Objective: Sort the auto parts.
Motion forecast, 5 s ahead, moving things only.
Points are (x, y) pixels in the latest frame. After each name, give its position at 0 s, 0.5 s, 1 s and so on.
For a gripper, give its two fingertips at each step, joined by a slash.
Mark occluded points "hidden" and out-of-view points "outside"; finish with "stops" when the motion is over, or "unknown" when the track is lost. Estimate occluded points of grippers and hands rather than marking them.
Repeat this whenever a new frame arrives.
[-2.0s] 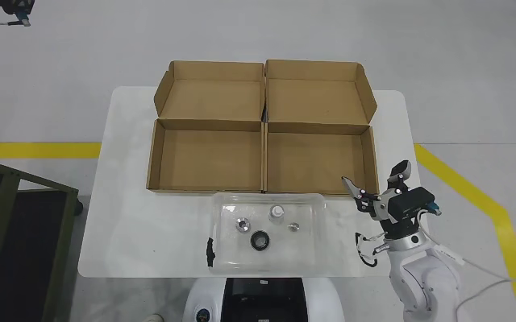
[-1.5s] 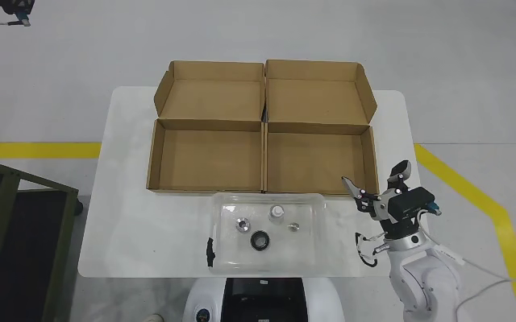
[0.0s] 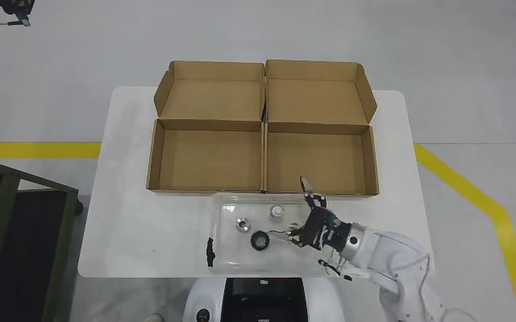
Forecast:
white dropper bottle: (277, 213) (277, 213) (277, 213) (277, 213) (276, 214) (275, 204) (290, 174) (324, 148) (333, 143) (313, 147) (301, 152)
robot's right gripper: (268, 235)/(296, 180) (264, 245)/(283, 192) (267, 234)/(280, 197) (266, 228)/(277, 198) (268, 218)/(274, 202) (262, 218)/(269, 200) (280, 175)/(291, 162) (327, 143)/(334, 138) (345, 138)/(348, 134) (307, 145)/(318, 139) (292, 149)/(306, 141)

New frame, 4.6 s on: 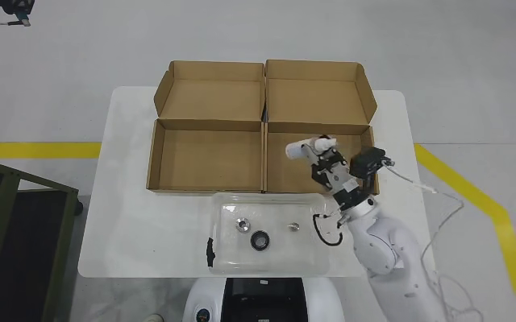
white dropper bottle: (310, 148) (299, 153) (290, 157) (287, 160) stops
clear plastic tray: (269, 233) (269, 233) (269, 233) (269, 233) (269, 233) (269, 233) (269, 233) (269, 233) (269, 233) (273, 235) (281, 237)
robot's right gripper: (303, 145)/(316, 139) (290, 150)/(303, 143) (277, 157)/(290, 149) (276, 159)/(290, 150) (270, 165)/(309, 137) (264, 198)/(303, 153) (274, 245)/(303, 192) (277, 260)/(300, 207) (282, 249)/(296, 211) (285, 239)/(294, 215) (287, 229)/(290, 222)

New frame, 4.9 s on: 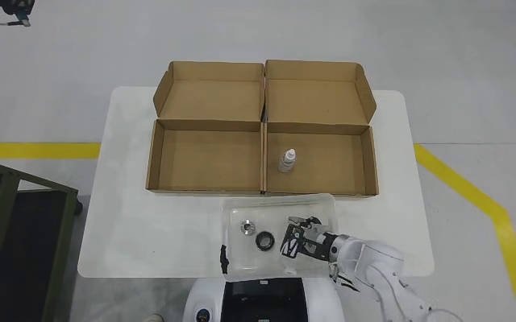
small clear and metal fitting: hidden (287, 225) (289, 215) (306, 194) (325, 173) (335, 160) (343, 149) hidden hidden hidden hidden
robot's right gripper: (287, 232)/(291, 218) (278, 221)/(279, 218) (277, 212)/(280, 208) (297, 179)/(299, 177) (328, 153)/(329, 153) (340, 141)/(340, 142) (349, 130)/(350, 131) (327, 131)/(331, 130) (312, 140)/(315, 138) (308, 145)/(311, 144) (300, 148)/(319, 141)

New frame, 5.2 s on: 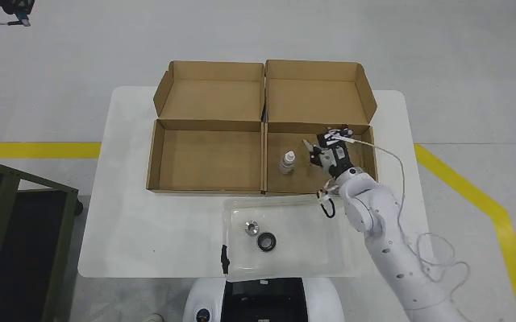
large dark metal cylinder: (266, 242) (266, 242) (266, 242) (266, 242) (266, 242) (266, 242) (266, 236) (267, 223) (268, 209) (286, 184) (316, 152)
robot's right gripper: (301, 142)/(326, 132) (302, 163)/(347, 133) (281, 228)/(312, 172) (270, 265)/(288, 207) (262, 273)/(275, 216) (260, 266)/(269, 221) (257, 255)/(264, 228) (259, 245)/(267, 222) (257, 227)/(268, 203) (276, 186)/(286, 164) (319, 149)/(322, 131)

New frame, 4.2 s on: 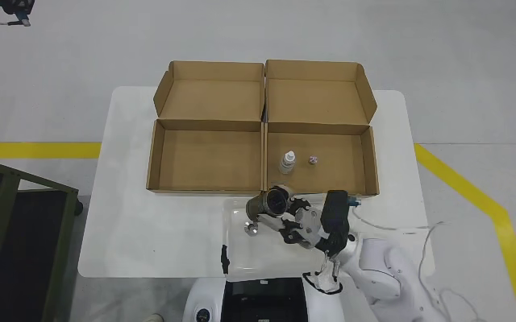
large dark metal cylinder: (268, 204) (298, 171) (327, 138) (293, 152) (259, 165) (232, 168) (221, 165) (221, 166) hidden hidden (226, 172)
robot's right gripper: (258, 215)/(270, 191) (295, 167)/(302, 147) (331, 142)/(332, 125) (292, 155)/(306, 138) (244, 177)/(261, 157) (219, 177)/(235, 157) (208, 171)/(221, 152) (208, 173)/(221, 155) (210, 179)/(225, 155) (196, 181)/(227, 135) (218, 232)/(239, 174)

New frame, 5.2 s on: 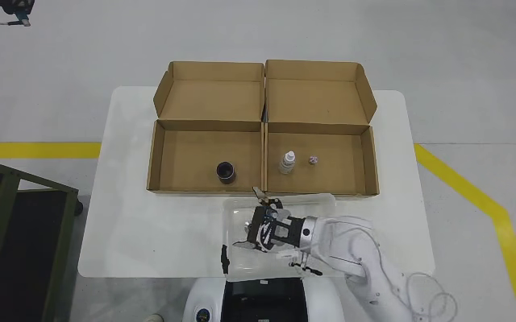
silver metal bushing: (252, 228) (252, 228) (252, 228) (252, 226) (250, 220) (263, 196) (284, 171) (282, 166) (264, 172) (248, 174) hidden
robot's right gripper: (235, 248)/(252, 190) (247, 260)/(258, 204) (250, 255)/(258, 211) (243, 239)/(248, 216) (243, 227)/(247, 213) (244, 204)/(253, 188) (283, 170)/(291, 155) (288, 164)/(297, 150) (250, 185)/(259, 172) (237, 176)/(245, 164) (237, 170)/(244, 159)

